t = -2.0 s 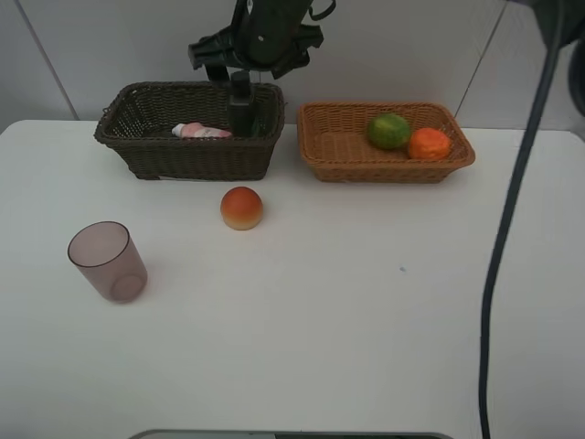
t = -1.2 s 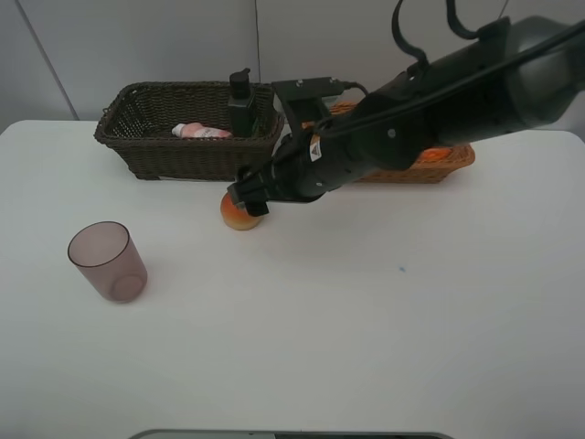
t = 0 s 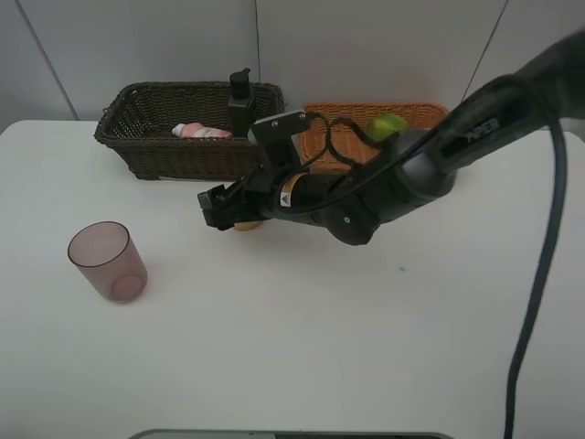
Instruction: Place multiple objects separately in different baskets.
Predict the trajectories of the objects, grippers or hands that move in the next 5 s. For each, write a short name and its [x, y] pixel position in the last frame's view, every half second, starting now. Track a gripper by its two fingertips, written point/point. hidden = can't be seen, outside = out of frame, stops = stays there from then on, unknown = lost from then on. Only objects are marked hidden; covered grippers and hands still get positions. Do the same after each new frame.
red-orange peach: [241, 208] [241, 208] [241, 208] [241, 208] [240, 208] [240, 208] [236, 208] [235, 208] [238, 201] [271, 179] [343, 150]
right gripper: [221, 230]/[255, 199] [224, 235]/[254, 202] [225, 238]/[254, 203] [224, 237]/[253, 203] [227, 240]/[253, 205] [227, 240]/[252, 206] [229, 240]/[248, 207] [230, 238]/[246, 209] [235, 231]/[250, 203] [265, 205]/[287, 181] [327, 168]/[366, 154]

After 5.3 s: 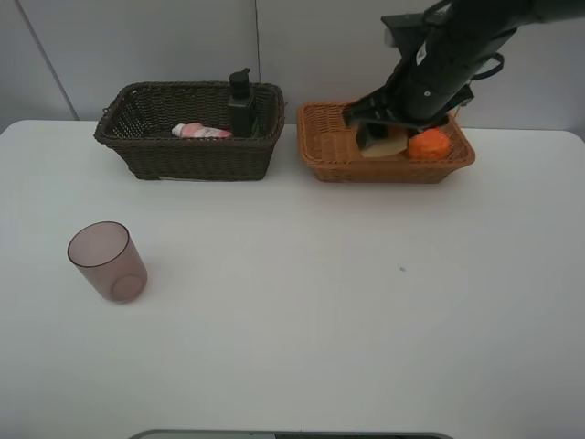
red-orange peach: [384, 134] [373, 104] [354, 118] [342, 135] [335, 147] stops
right gripper: [362, 147]/[409, 139] [353, 117]/[397, 111] [336, 130]/[376, 124] [324, 143]/[365, 136] [314, 144]/[361, 136] [327, 128]/[382, 121] [414, 122]/[484, 117] outside outside outside outside

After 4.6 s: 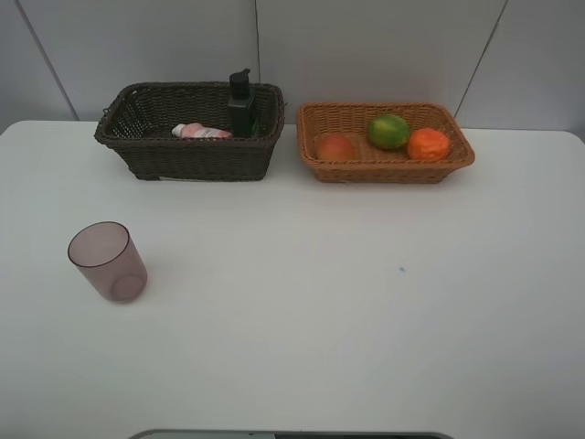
left gripper: outside outside outside outside outside outside outside [13, 177]/[0, 163] [32, 194]/[6, 178] [63, 219]/[16, 203] [92, 243]/[27, 226]

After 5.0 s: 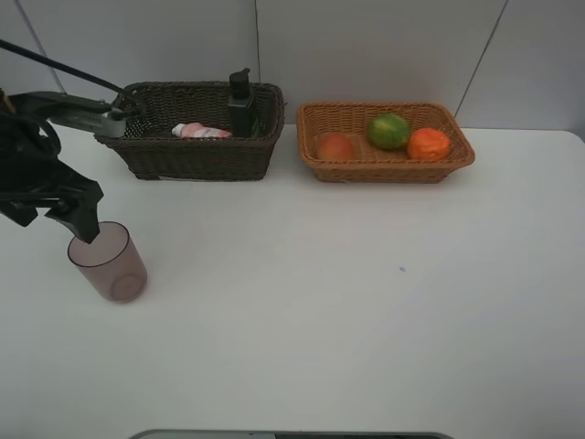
translucent pink cup: [108, 262] [108, 261] [109, 259] [110, 253] [110, 234] [109, 207] [110, 94] [125, 79] [142, 109] [148, 117] [152, 118]
left gripper: [90, 242]/[25, 225] [106, 255]/[49, 239] [112, 262]/[72, 250] [105, 262]/[91, 257] [102, 243]/[94, 240] [100, 216]/[92, 212] [95, 99]/[87, 100] [111, 84]/[102, 88] [130, 111]/[121, 113] [136, 117]/[127, 118] [142, 107]/[123, 108]

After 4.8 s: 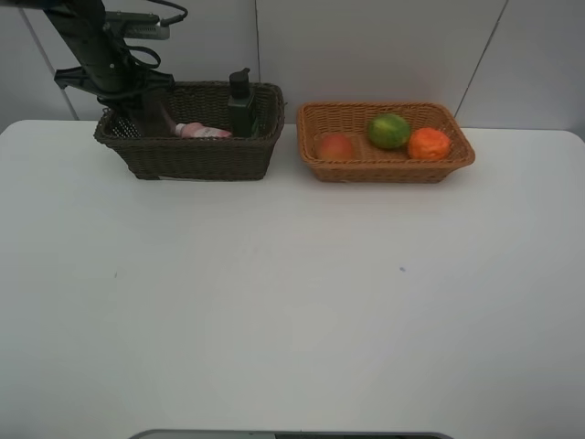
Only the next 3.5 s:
left gripper: [140, 116]/[129, 118] [145, 96]/[116, 98] [149, 81]/[107, 82] outside outside outside outside outside

